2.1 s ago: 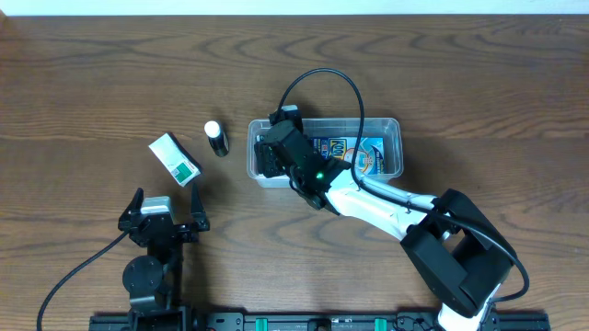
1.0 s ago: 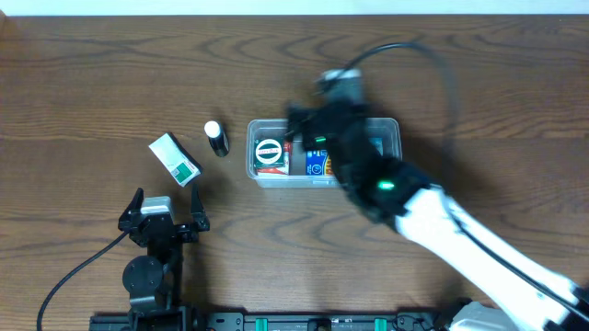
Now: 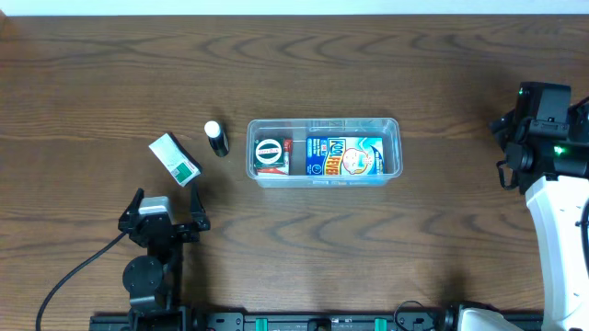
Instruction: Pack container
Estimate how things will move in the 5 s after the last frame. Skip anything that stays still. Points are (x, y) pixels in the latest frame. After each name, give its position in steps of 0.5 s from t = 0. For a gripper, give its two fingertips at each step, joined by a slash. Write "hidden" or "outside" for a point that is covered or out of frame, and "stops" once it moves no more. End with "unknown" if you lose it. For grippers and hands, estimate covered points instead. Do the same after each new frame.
dark bottle with white cap: (216, 139) (216, 139) (216, 139) (216, 139) (216, 139) (216, 139) (216, 139) (216, 139) (216, 139) (222, 140) (253, 147)
left gripper: (141, 188)/(193, 185) (164, 181)/(213, 182) (191, 118)/(201, 150) (205, 113)/(209, 145) (211, 114)/(213, 145) (216, 116)/(217, 149) (218, 118)/(219, 150) (219, 121)/(218, 149) (221, 123)/(219, 146) (226, 126)/(224, 147) (254, 134)/(251, 155)

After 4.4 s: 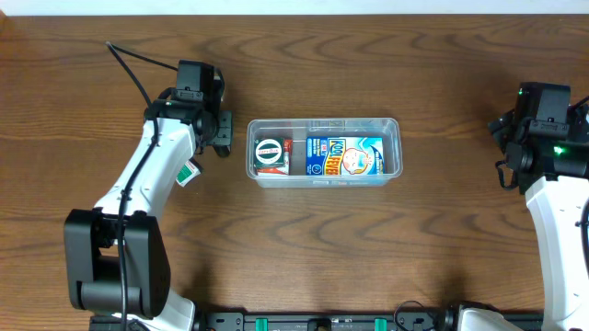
dark bottle with white cap: (216, 139) (247, 146) (277, 153) (295, 157) hidden hidden hidden (298, 158) stops
left gripper: (220, 125)/(218, 145) (249, 132)/(245, 153) (277, 139)/(273, 161) (295, 143)/(290, 165) (297, 141)/(292, 165) (299, 142)/(294, 167) (303, 142)/(297, 170) (306, 135)/(298, 168) (270, 132)/(249, 168) (208, 135)/(166, 171) (195, 137)/(148, 174)

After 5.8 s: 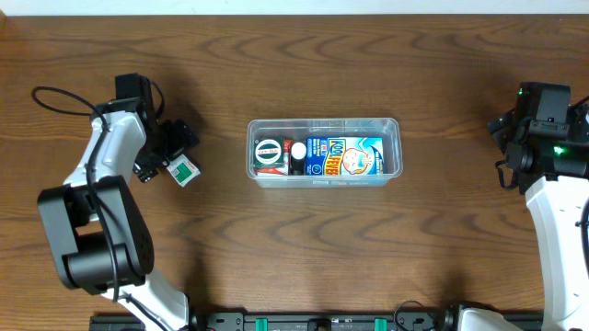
white and green box: (175, 159) (175, 159) (175, 159) (175, 160) (177, 157) (183, 139) (190, 121) hidden hidden hidden hidden
left gripper: (194, 142)/(145, 177) (196, 143)/(147, 178) (189, 149)/(157, 174) (187, 150)/(160, 173) (187, 148)/(163, 168) (191, 131)/(169, 151) (196, 114)/(176, 134) (272, 131)/(256, 154) (348, 147)/(336, 174) (350, 155)/(345, 181) (350, 155)/(344, 182)

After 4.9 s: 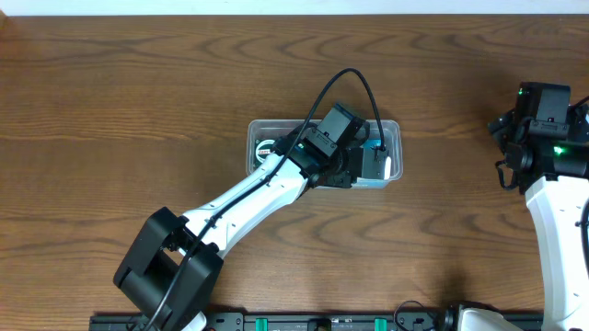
left gripper: (350, 155)/(344, 182) (350, 155)/(344, 181) (351, 150)/(346, 180) (352, 146)/(347, 178) (327, 166)/(327, 199) (301, 187)/(306, 222) (270, 203)/(283, 235) (205, 177)/(248, 191) (148, 174)/(213, 179) (148, 174)/(206, 178) (157, 177)/(212, 181)

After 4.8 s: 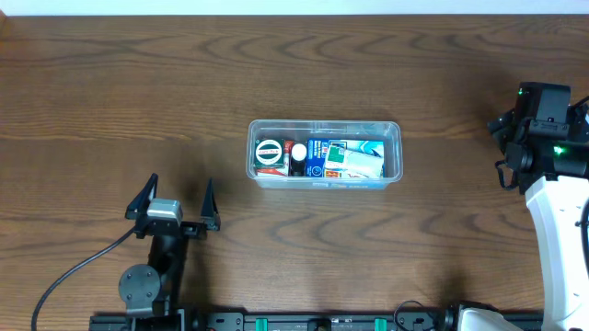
right gripper: (500, 141)/(491, 123) (500, 141)/(491, 123) (500, 141)/(491, 123) (485, 152)/(491, 148) (470, 163)/(492, 173) (455, 174)/(492, 199) (431, 179)/(479, 185) (424, 184)/(475, 181) (429, 182)/(482, 181) stops

